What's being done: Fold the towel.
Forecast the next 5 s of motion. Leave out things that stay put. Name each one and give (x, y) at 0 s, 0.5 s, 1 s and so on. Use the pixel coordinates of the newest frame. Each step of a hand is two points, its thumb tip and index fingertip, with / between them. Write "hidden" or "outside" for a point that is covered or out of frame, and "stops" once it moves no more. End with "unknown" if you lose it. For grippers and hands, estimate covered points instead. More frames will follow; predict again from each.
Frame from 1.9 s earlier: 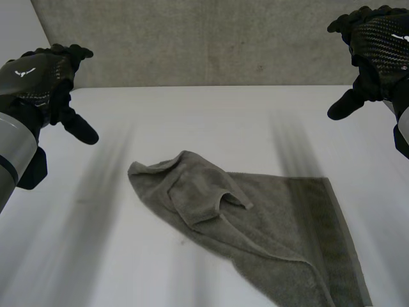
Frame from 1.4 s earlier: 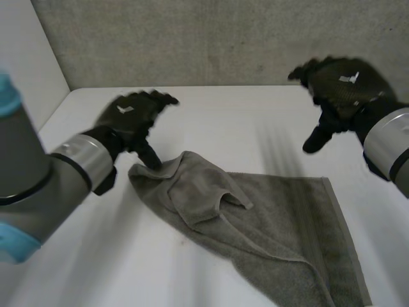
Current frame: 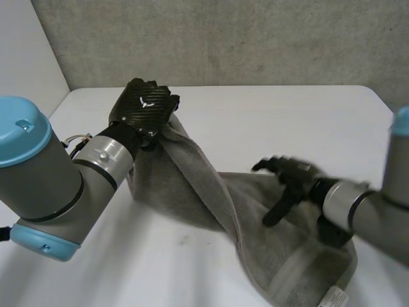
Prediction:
grey towel: (242, 209) (243, 212) (240, 209) (236, 205) (229, 199) (229, 132) (201, 56) (200, 170) (203, 168) (205, 162) (207, 157)
left robot hand: (167, 124)/(177, 101) (166, 136)/(177, 116) (153, 138)/(161, 119) (145, 140)/(153, 122) (146, 147)/(155, 129) (132, 82)/(138, 62) (92, 50)/(91, 36) (125, 194)/(125, 168) (115, 176)/(137, 123) (116, 162)/(132, 124) (117, 148)/(128, 124)
right robot hand: (267, 223)/(254, 168) (259, 272)/(242, 219) (265, 286)/(245, 241) (269, 283)/(250, 244) (295, 243)/(280, 211) (338, 104)/(329, 81) (348, 47)/(341, 35) (308, 201)/(292, 176) (321, 199)/(305, 173) (323, 193)/(308, 166) (326, 186)/(311, 159)

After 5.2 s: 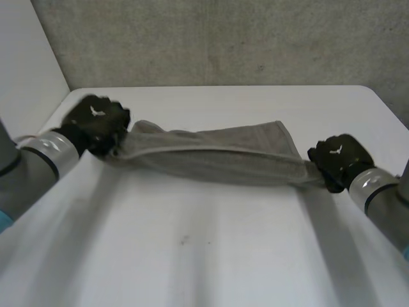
grey towel: (208, 154) (207, 170) (211, 130) (209, 120) (203, 160) (202, 168) (202, 168) (202, 167) (206, 171) (216, 193) (220, 178)
left robot hand: (117, 142)/(127, 125) (96, 163)/(101, 153) (87, 106)/(93, 97) (88, 109)/(94, 86) (95, 203)/(101, 161) (83, 213)/(110, 166) (77, 230)/(103, 194) (87, 213)/(100, 194) (87, 199)/(97, 188) (66, 216)/(77, 205) (108, 151)/(117, 136)
right robot hand: (327, 183)/(312, 157) (341, 192)/(317, 167) (348, 99)/(332, 78) (342, 88)/(332, 66) (330, 186)/(315, 163) (329, 208)/(313, 184) (329, 209)/(313, 185) (329, 210)/(313, 186) (337, 210)/(318, 186) (374, 219)/(344, 193) (331, 155)/(314, 131)

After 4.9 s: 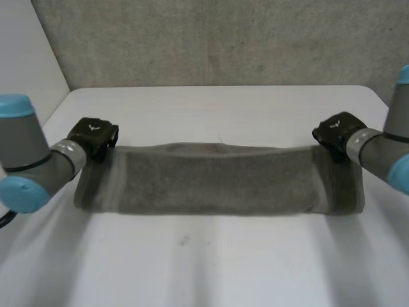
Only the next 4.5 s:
grey towel: (220, 179) (220, 173) (220, 174) (230, 177) (240, 180) (246, 183) (238, 185) (230, 187) (223, 190) (217, 193)
left robot hand: (105, 153)/(114, 142) (120, 141)/(130, 113) (104, 151)/(120, 98) (108, 164)/(121, 109) (112, 177)/(122, 119) (115, 187)/(123, 126) (114, 179)/(119, 116) (113, 172)/(115, 106) (122, 173)/(123, 107) (176, 204)/(181, 150)
right robot hand: (333, 156)/(316, 136) (322, 151)/(305, 114) (333, 180)/(316, 134) (304, 169)/(287, 130) (276, 159)/(257, 126) (248, 154)/(229, 126) (224, 170)/(205, 143) (200, 186)/(182, 161) (189, 201)/(172, 173) (232, 211)/(216, 168)

